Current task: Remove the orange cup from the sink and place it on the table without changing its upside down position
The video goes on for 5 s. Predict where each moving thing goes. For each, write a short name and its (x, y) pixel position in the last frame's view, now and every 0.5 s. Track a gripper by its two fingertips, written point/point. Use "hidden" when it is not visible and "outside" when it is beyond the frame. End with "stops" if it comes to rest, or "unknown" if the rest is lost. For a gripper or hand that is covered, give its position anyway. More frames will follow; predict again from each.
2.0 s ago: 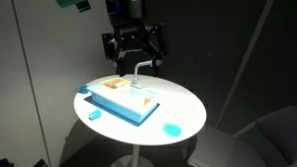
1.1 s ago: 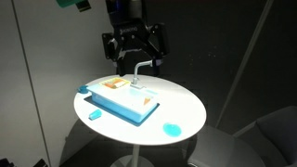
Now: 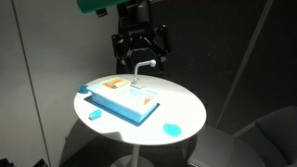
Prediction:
gripper: (161, 72)/(132, 73) (173, 60)/(147, 62) (169, 59)/(146, 59) (165, 67)/(144, 66) (162, 75)/(142, 74) (156, 81)/(138, 81) (151, 88)/(133, 87) (150, 91)/(132, 91) (155, 86)/(138, 86) (154, 84)/(137, 84) (153, 84)/(137, 84)

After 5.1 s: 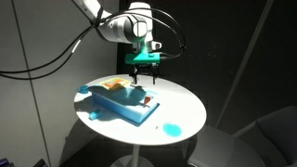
gripper: (153, 84)/(137, 84) (150, 84)/(134, 83) (146, 87)/(131, 86) (147, 89)/(133, 88) (150, 91)/(135, 90) (151, 93)/(136, 93) (152, 96)/(137, 95) (152, 97)/(138, 96) (152, 97)/(137, 96) (151, 98)/(137, 97) (150, 99)/(136, 98)

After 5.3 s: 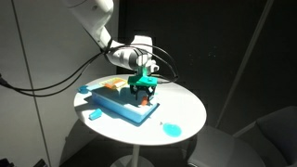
orange cup: (144, 101) (143, 101) (142, 100) (141, 99) (140, 96) (137, 94) (132, 91) (128, 89) (124, 88) (119, 87) (112, 91)
gripper: (148, 100)/(137, 100) (146, 100)/(140, 100) (145, 99)/(140, 99) (144, 98)/(138, 98) (143, 96)/(137, 95) (141, 93)/(135, 93) (136, 90)/(130, 90) (131, 92)/(125, 91) (129, 89)/(122, 88) (124, 87)/(117, 86) (117, 91)/(110, 90)

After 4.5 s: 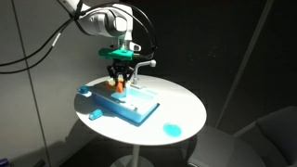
orange cup: (120, 87) (113, 91) (107, 95) (106, 97) (110, 101) (112, 108) (114, 115) (115, 118) (117, 119) (119, 122) (119, 123)
gripper: (124, 87)/(117, 86) (117, 91)/(110, 90) (111, 95)/(104, 94) (110, 97)/(103, 96) (114, 101)/(106, 100) (117, 109)/(110, 107) (117, 115)/(110, 113) (118, 118)/(111, 116) (120, 119)/(113, 117) (123, 123)/(116, 121) (125, 124)/(118, 122)

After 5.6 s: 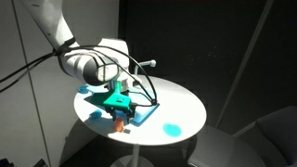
gripper: (128, 123)/(115, 121) (132, 121)/(114, 118) (130, 113)/(112, 111) (125, 107)/(107, 104) (119, 104)/(102, 99) (113, 100)/(97, 95) (111, 90)/(94, 85) (117, 76)/(100, 72) (123, 70)/(107, 67) (121, 70)/(107, 65) (116, 70)/(103, 65)

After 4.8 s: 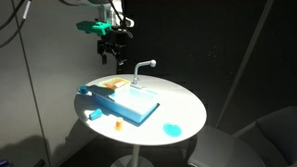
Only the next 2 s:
gripper: (119, 70)/(105, 65) (113, 69)/(99, 64) stops

